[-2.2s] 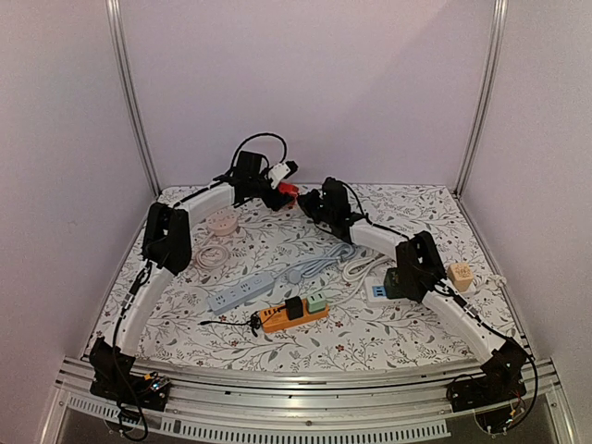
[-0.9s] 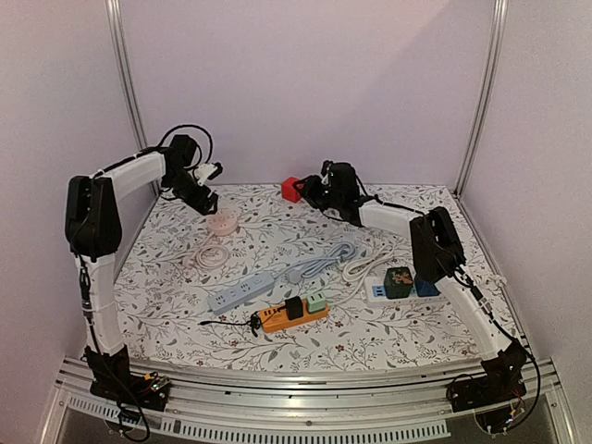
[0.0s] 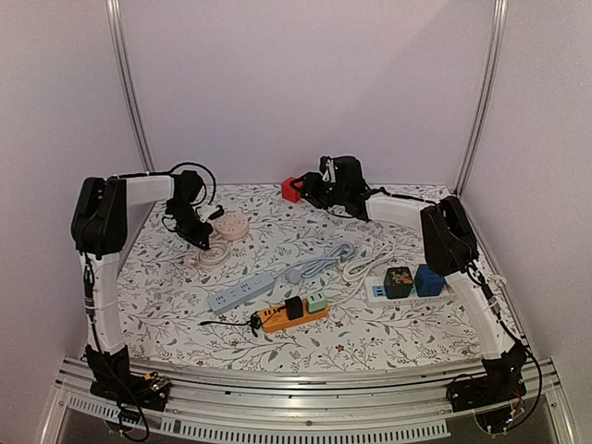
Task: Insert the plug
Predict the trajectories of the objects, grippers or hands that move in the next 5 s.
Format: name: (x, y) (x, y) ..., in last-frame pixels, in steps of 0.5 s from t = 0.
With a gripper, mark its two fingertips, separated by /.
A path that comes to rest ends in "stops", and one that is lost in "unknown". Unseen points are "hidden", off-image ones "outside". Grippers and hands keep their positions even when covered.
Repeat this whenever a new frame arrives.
red cube plug adapter: (293, 189) (293, 189) (293, 189) (293, 189) (293, 189) (293, 189) (293, 189) (282, 188) (270, 187) (263, 186) (263, 187)
light blue power strip: (241, 292) (241, 292) (241, 292) (241, 292) (240, 290) (248, 268) (315, 167) (301, 173) (277, 193) (274, 197) (289, 191)
robot's left gripper: (205, 247)/(206, 248) (193, 241)/(207, 250) (190, 230)/(204, 240) (180, 231)/(195, 243) (157, 237)/(174, 250) (127, 235)/(147, 249) (141, 220)/(161, 231) (202, 181)/(219, 187) (234, 193)/(251, 196) (236, 177)/(256, 183) (228, 168)/(246, 178)
robot's right gripper: (291, 184)/(300, 192) (278, 234)/(289, 223) (263, 291)/(260, 263) (273, 293)/(267, 266) (259, 291)/(254, 279) (264, 276)/(264, 264) (320, 174)/(331, 172) (311, 193)/(320, 198) (280, 203)/(286, 211) (264, 222)/(271, 230) (293, 172)/(299, 180)

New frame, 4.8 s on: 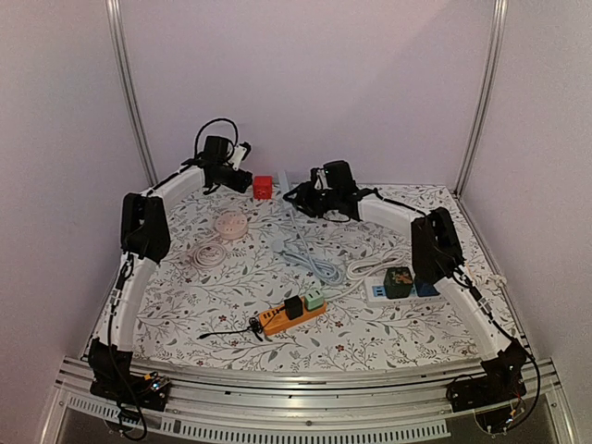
light blue power strip: (285, 189) (293, 194) (286, 197) (280, 199) (262, 211) (273, 211) (299, 199) (303, 202) (307, 204) stops
robot's left gripper: (232, 173)/(250, 182) (231, 171)/(246, 186) (248, 171)/(261, 189) (261, 175)/(274, 193) (240, 176)/(259, 187) (250, 178)/(264, 187) (245, 189)/(250, 202) (253, 175)/(255, 187) (259, 182)/(259, 195) (258, 186)/(259, 199) (267, 181)/(268, 192)
robot's right gripper: (285, 198)/(292, 205) (287, 200)/(293, 208) (277, 204)/(282, 213) (277, 205)/(282, 214) (249, 223)/(254, 232) (278, 212)/(285, 220) (297, 207)/(305, 215) (303, 209)/(311, 216) (307, 211)/(315, 218) stops

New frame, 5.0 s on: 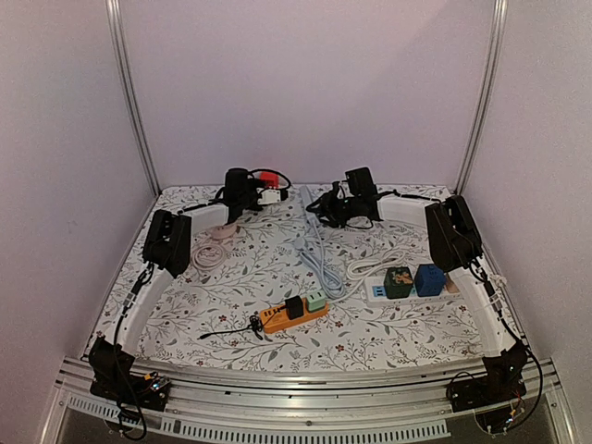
red cube plug adapter: (268, 182) (269, 181) (266, 183) (257, 196) (251, 219) (251, 236) (245, 239) stops
light blue power strip: (309, 204) (309, 203) (311, 206) (314, 209) (315, 203) (313, 201) (304, 204) (280, 231) (261, 272) (253, 290) (253, 290)
robot's left gripper: (266, 181)/(267, 193) (270, 183)/(270, 190) (267, 188)/(267, 188) (257, 200)/(257, 200) (260, 231)/(260, 231) (256, 251)/(257, 261) (241, 256)/(244, 277) (179, 228)/(192, 242) (177, 243)/(193, 255) (181, 236)/(203, 249) (204, 222)/(229, 232)
robot's right gripper: (308, 209)/(315, 217) (309, 207)/(316, 215) (311, 211)/(317, 219) (313, 212)/(319, 221) (315, 214)/(323, 221) (313, 212)/(322, 218) (318, 211)/(328, 214) (271, 265)/(272, 250) (275, 288)/(271, 274) (278, 297)/(272, 270) (282, 264)/(287, 229)

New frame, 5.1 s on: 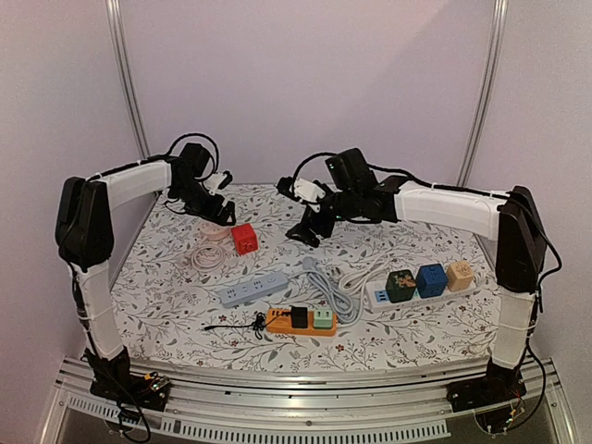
red cube plug adapter: (244, 239) (245, 239) (245, 239) (244, 240) (253, 216) (264, 199) (282, 193) (279, 197) (281, 197) (284, 214) (284, 246)
robot's left gripper: (208, 216)/(234, 223) (227, 229)/(257, 232) (231, 238)/(259, 241) (235, 240)/(252, 244) (243, 189)/(253, 206) (263, 196)/(262, 230) (273, 179)/(277, 214) (273, 187)/(277, 221) (267, 184)/(274, 232) (196, 185)/(217, 229) (161, 245)/(185, 275)
robot's right gripper: (287, 236)/(301, 204) (304, 216)/(331, 198) (299, 223)/(325, 208) (301, 221)/(327, 208) (334, 174)/(352, 180) (296, 167)/(310, 177) (294, 185)/(302, 189) (271, 202)/(277, 204) (271, 204)/(276, 203) (290, 225)/(291, 209) (291, 259)/(277, 237)

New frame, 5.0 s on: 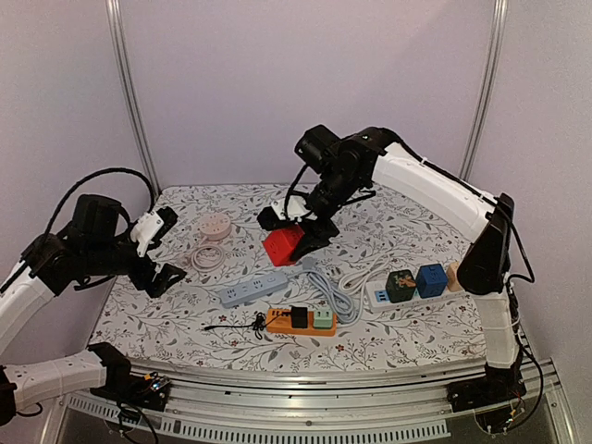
red cube plug adapter: (284, 246) (283, 264) (279, 245) (281, 231) (271, 222) (272, 227) (265, 227) (262, 222) (263, 229) (266, 250) (269, 269)
robot's left gripper: (161, 245)/(185, 275) (194, 238)/(207, 270) (210, 239)/(219, 271) (236, 237)/(243, 279) (261, 220)/(270, 262) (266, 220)/(274, 254) (253, 211)/(263, 244) (250, 203)/(260, 234) (247, 202)/(261, 244) (208, 243)/(222, 277) (214, 246)/(226, 272)
robot's right gripper: (291, 259)/(277, 237) (291, 275)/(277, 255) (285, 234)/(279, 216) (283, 246)/(274, 220) (275, 244)/(264, 212) (277, 249)/(265, 217) (271, 227)/(271, 191) (257, 229)/(263, 211) (258, 233)/(260, 219) (292, 225)/(296, 206) (277, 279)/(268, 258)

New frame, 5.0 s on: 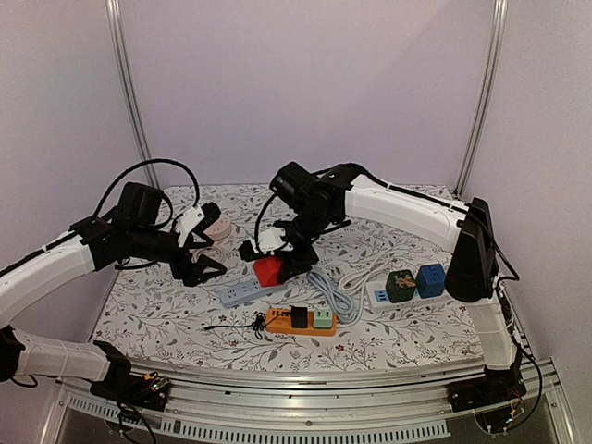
red cube plug adapter: (270, 270) (254, 256) (253, 253) (253, 245) (253, 244) (250, 230) (246, 212) (245, 212) (244, 215) (260, 235) (273, 251)
robot's left gripper: (213, 244)/(225, 270) (238, 242)/(248, 282) (240, 239)/(249, 267) (239, 238)/(248, 267) (243, 232)/(250, 255) (240, 224)/(248, 250) (234, 206)/(246, 234) (234, 204)/(246, 232) (235, 204)/(247, 232) (213, 217)/(226, 261) (176, 272)/(186, 299)
robot's right gripper: (280, 278)/(272, 257) (261, 271)/(253, 248) (258, 268)/(251, 244) (258, 261)/(251, 235) (257, 260)/(249, 234) (260, 259)/(255, 219) (256, 190)/(277, 183) (237, 201)/(263, 195) (236, 215)/(251, 211) (253, 224)/(274, 219) (260, 260)/(280, 252)

